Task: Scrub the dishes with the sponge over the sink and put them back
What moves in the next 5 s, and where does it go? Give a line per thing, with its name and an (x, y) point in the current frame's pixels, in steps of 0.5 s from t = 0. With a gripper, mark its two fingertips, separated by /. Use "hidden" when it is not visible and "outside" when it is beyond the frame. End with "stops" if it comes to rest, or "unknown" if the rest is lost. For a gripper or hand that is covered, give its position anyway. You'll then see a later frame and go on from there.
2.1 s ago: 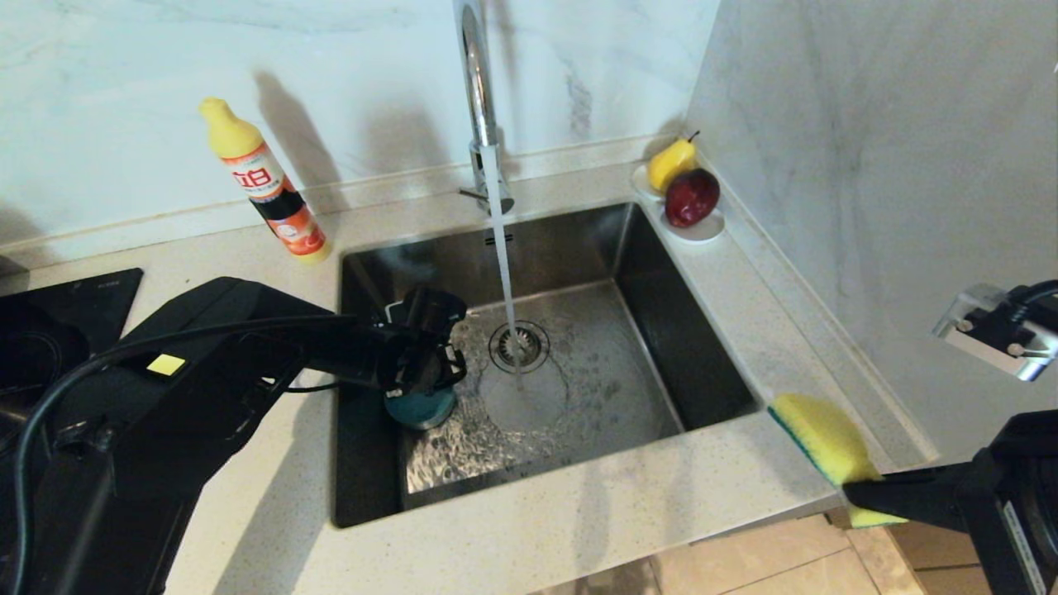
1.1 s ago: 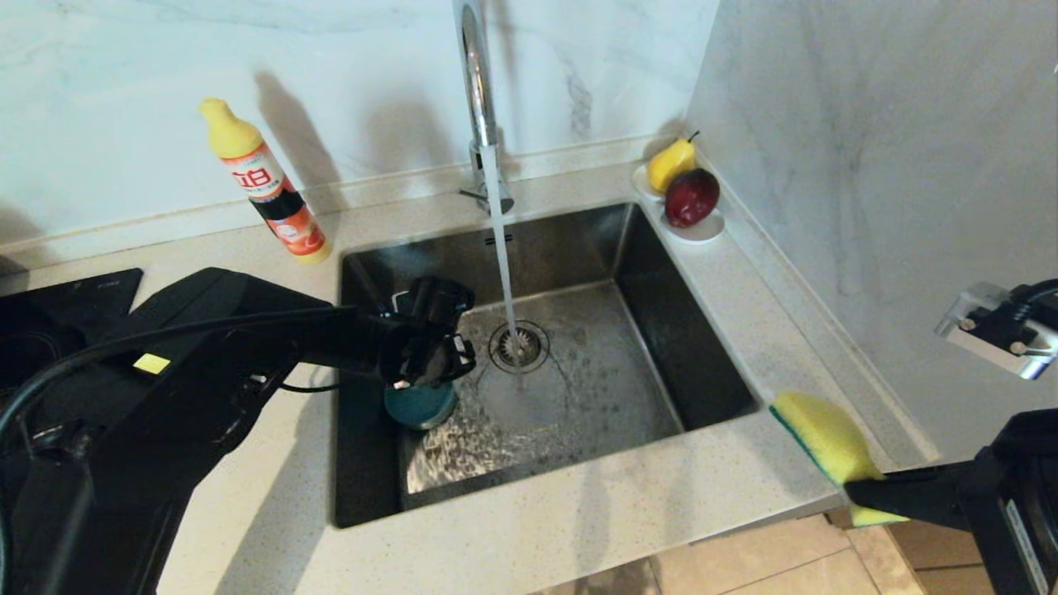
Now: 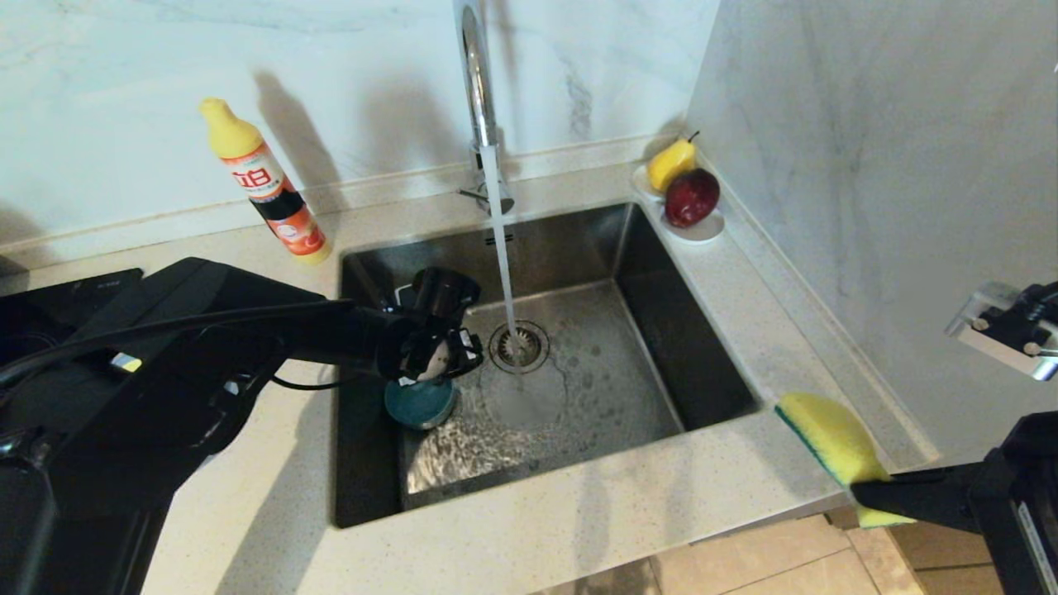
robot's left gripper: (407, 370)/(469, 348) (410, 372)/(471, 351) (414, 373)/(474, 352) (418, 372)/(477, 351) (419, 380)/(477, 360) (417, 384)/(476, 364) (417, 385)/(474, 365) (417, 385)/(475, 365) (420, 386)/(477, 365) stops

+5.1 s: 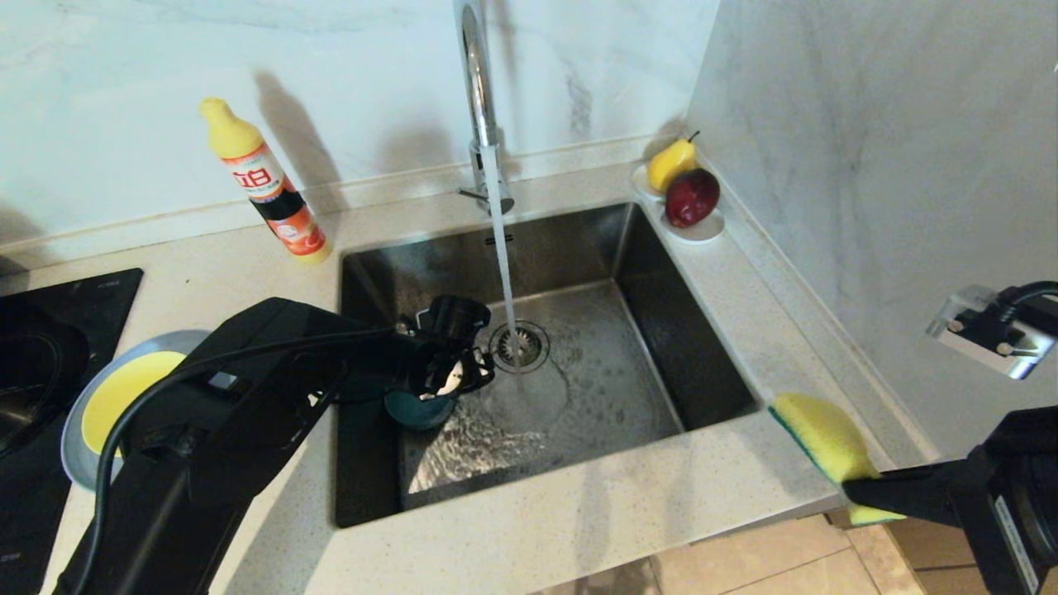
blue bowl: (420, 395) (420, 395) (420, 395) (420, 395) (426, 394) (426, 393) (416, 391) (403, 387) (390, 383) (382, 382) (374, 384)
robot's left gripper: (427, 386)/(482, 366) (428, 389)/(483, 369) (428, 393)/(484, 373) (429, 395)/(484, 375) (448, 391)/(467, 384) (456, 387)/(458, 386) (456, 385)/(458, 384) (445, 379)/(447, 379) (426, 369)/(428, 369) (416, 368)/(418, 368) (396, 376)/(402, 376)

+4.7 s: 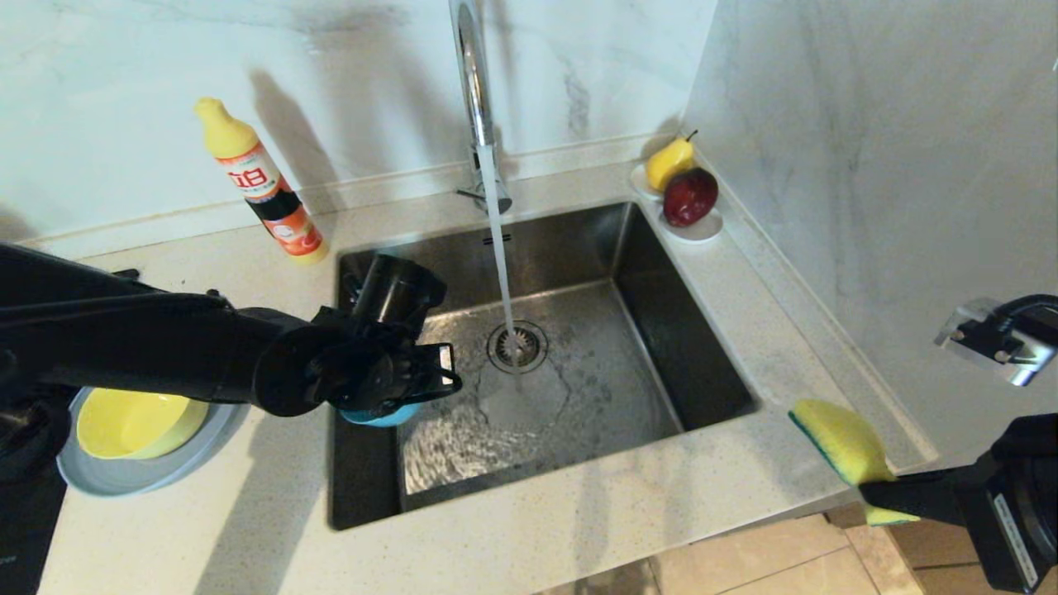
blue bowl: (379, 382) (372, 385) (388, 386) (398, 394) (381, 399) (342, 390) (255, 447) (218, 504) (229, 517) (240, 495) (249, 479)
yellow and green sponge: (850, 461) (853, 467) (854, 468) (855, 469) (857, 468) (858, 468) (844, 453) (822, 434) (809, 422) stops
robot's left gripper: (409, 370)/(411, 370) (398, 378)/(404, 377) (431, 376)/(433, 376) (450, 410)/(451, 410) (426, 408)/(428, 408) (405, 384)/(407, 384) (320, 429)/(323, 429) (294, 531)/(296, 531) (312, 507)/(314, 507) (316, 471)/(318, 470) (297, 461)/(336, 452)
robot's right gripper: (858, 488)/(859, 487) (861, 493)/(862, 492) (862, 494)/(863, 493) (863, 495)/(864, 494) (863, 496)/(865, 495) (866, 495)/(867, 494) (856, 486)/(858, 485) (822, 454)/(823, 454) (810, 444)/(811, 443) stops

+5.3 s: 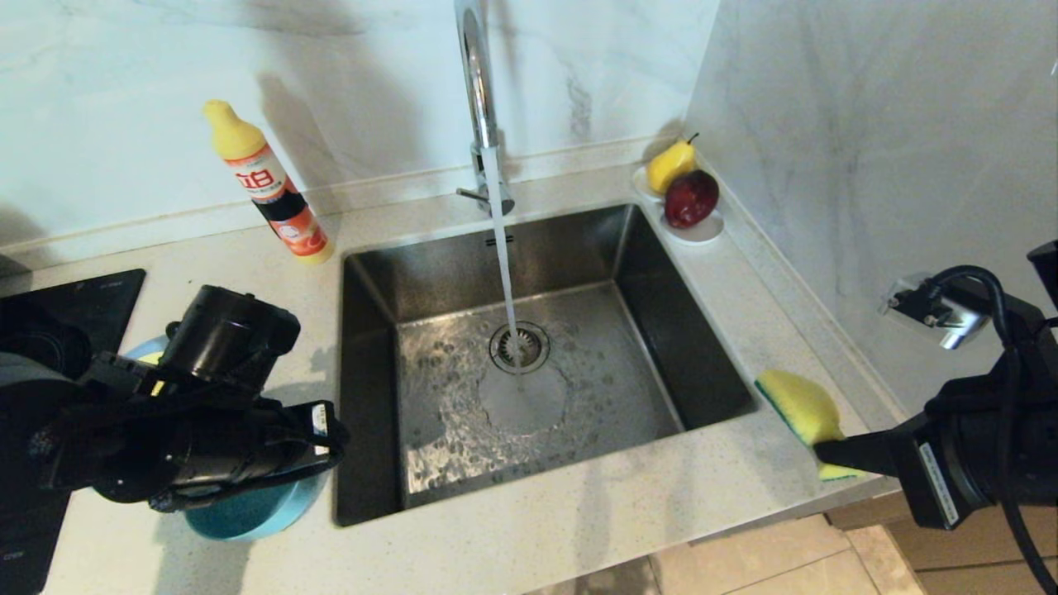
blue bowl: (251, 479) (251, 479) (251, 479) (251, 479) (251, 479) (251, 479) (251, 479) (247, 486) (240, 497) (248, 469) (298, 421)
yellow and green sponge: (810, 423) (811, 426) (800, 425) (787, 423) (783, 425) (781, 426) (783, 426) stops
robot's left gripper: (276, 450)/(341, 437) (217, 384)/(315, 361) (110, 422)/(236, 393) (84, 502)/(217, 461) (97, 538)/(225, 494) (122, 550)/(243, 503) (133, 559)/(251, 514) (151, 562)/(240, 527) (196, 539)/(198, 538) (195, 497)/(198, 496) (253, 447)/(255, 446)
robot's right gripper: (813, 448)/(814, 447) (814, 451)/(816, 451) (803, 445)/(804, 445) (791, 447)/(792, 447) (787, 449)/(788, 448) (786, 451)/(787, 450) (788, 451)/(789, 451) stops

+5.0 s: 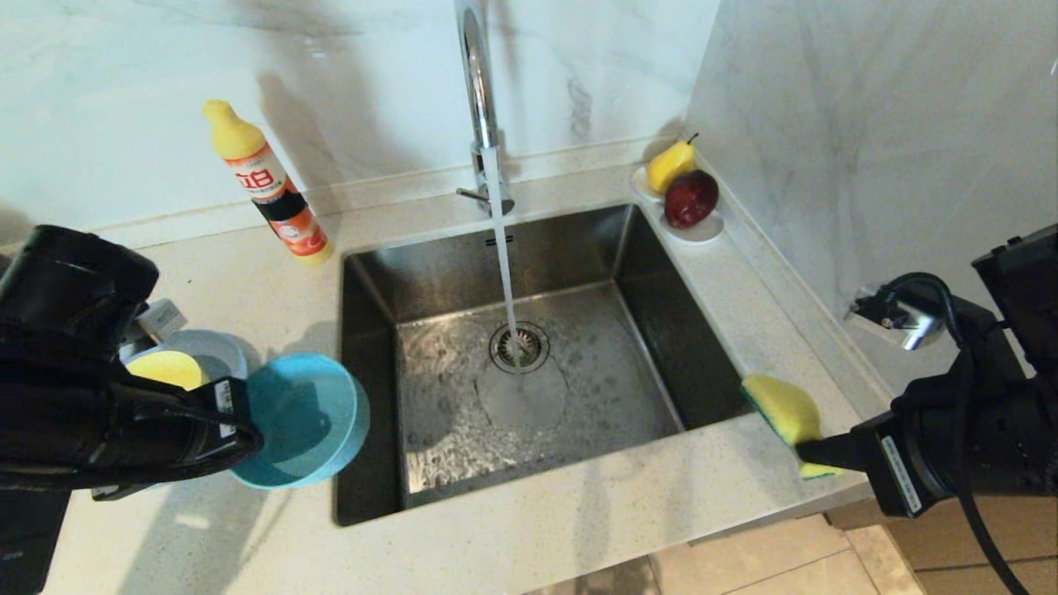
blue bowl: (298, 421) (371, 399) (444, 377) (497, 358) (506, 342) (507, 326) (499, 319) (495, 315) (493, 317) (465, 317) (414, 304)
yellow and green sponge: (790, 423) (797, 419) (804, 416) (809, 414) (811, 420) (812, 427) (813, 429) (814, 431) (815, 434) (819, 435) (830, 437)
robot's left gripper: (253, 447)/(255, 446) (349, 406)/(351, 405) (412, 395)/(413, 394) (462, 377)/(464, 376) (465, 360)/(467, 360) (469, 342)/(470, 341) (462, 338)/(463, 338) (462, 334)/(463, 334) (461, 338)/(463, 337) (427, 342)/(429, 341) (368, 311)/(370, 311)
robot's right gripper: (795, 448)/(796, 447) (804, 438)/(805, 437) (811, 434)/(812, 433) (813, 440)/(815, 439) (815, 446)/(816, 445) (814, 454)/(816, 453) (814, 455)/(815, 455) (816, 456)/(817, 455) (817, 459)/(818, 458) (823, 458)/(825, 458) (834, 463)/(836, 463)

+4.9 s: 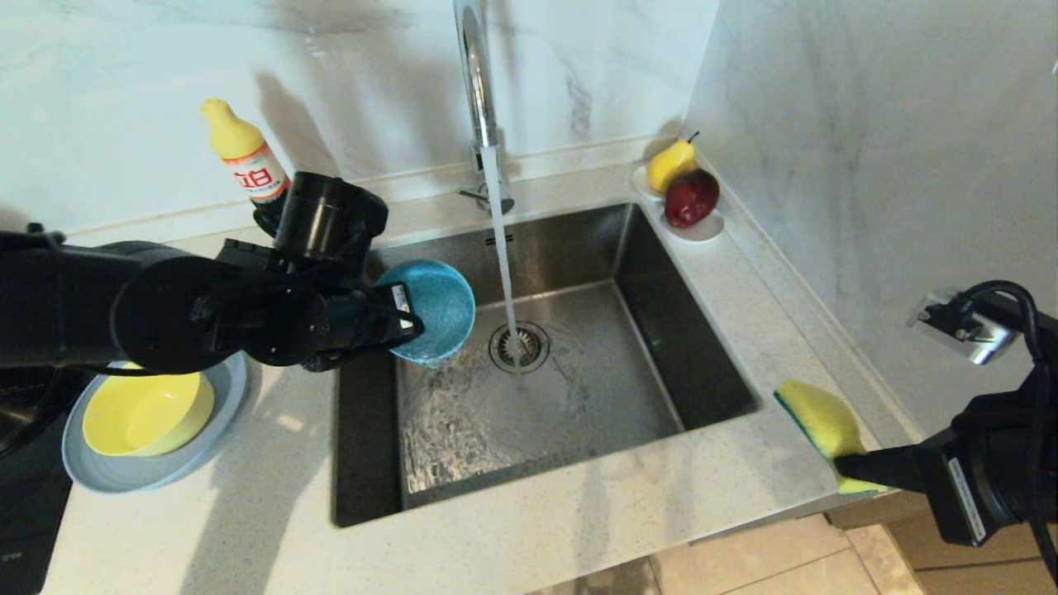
blue bowl: (423, 312) (398, 279) (381, 242) (362, 214) (373, 226) (372, 234) (399, 306) (463, 369) (528, 409) (578, 389) (578, 357)
yellow and green sponge: (828, 435) (830, 440) (826, 441) (825, 440) (823, 437) (825, 424) (832, 410) (830, 401) (814, 395) (759, 394) (686, 387)
robot's left gripper: (378, 320)/(380, 320) (348, 282)/(350, 281) (334, 237)/(336, 237) (313, 210)/(315, 210) (324, 221)/(327, 221) (320, 222)/(322, 222) (355, 286)/(358, 287) (411, 392)/(414, 392) (496, 394)/(498, 394) (546, 383)/(548, 383) (520, 353)/(523, 353)
robot's right gripper: (833, 461)/(834, 460) (835, 468)/(837, 468) (831, 466)/(832, 465) (830, 464)/(831, 464) (828, 462)/(829, 462) (831, 450)/(832, 450) (840, 439)/(841, 438) (833, 424)/(834, 424) (828, 413)/(828, 413) (770, 414)/(771, 415) (688, 415)/(689, 416)

